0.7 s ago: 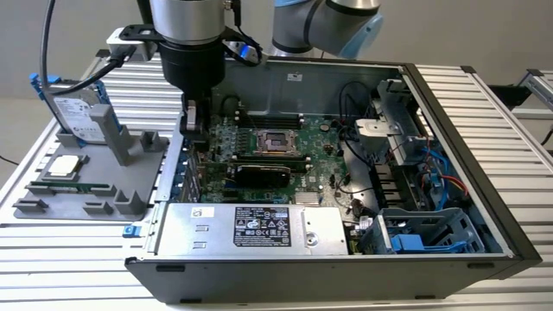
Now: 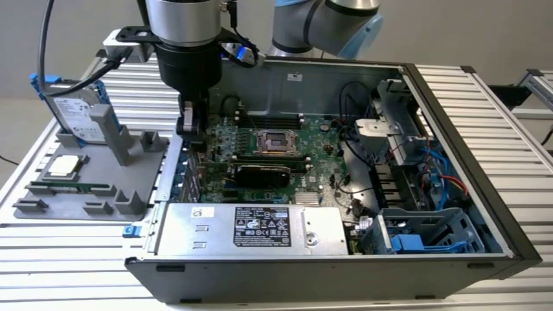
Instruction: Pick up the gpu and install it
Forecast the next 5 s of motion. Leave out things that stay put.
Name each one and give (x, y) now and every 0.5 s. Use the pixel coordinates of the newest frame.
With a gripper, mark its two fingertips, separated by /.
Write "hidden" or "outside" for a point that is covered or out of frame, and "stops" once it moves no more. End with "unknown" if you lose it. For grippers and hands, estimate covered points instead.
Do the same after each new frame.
gripper: (199, 150)/(199, 150) (199, 150)/(199, 150) (199, 151)/(199, 151) (199, 151)/(199, 151) (199, 149)/(199, 149) (197, 149)/(197, 149) (198, 152)/(198, 152) (199, 150)/(199, 150) (203, 148)/(203, 148) (210, 147)/(210, 147) (215, 147)/(215, 147)

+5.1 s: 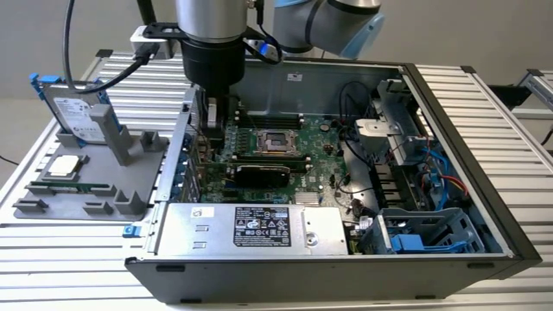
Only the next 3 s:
gripper: (216, 147)/(216, 147) (222, 147)/(222, 147) (231, 147)/(231, 147) (242, 147)/(242, 147) (254, 147)/(254, 147) (261, 147)/(261, 147) (262, 147)/(262, 147)

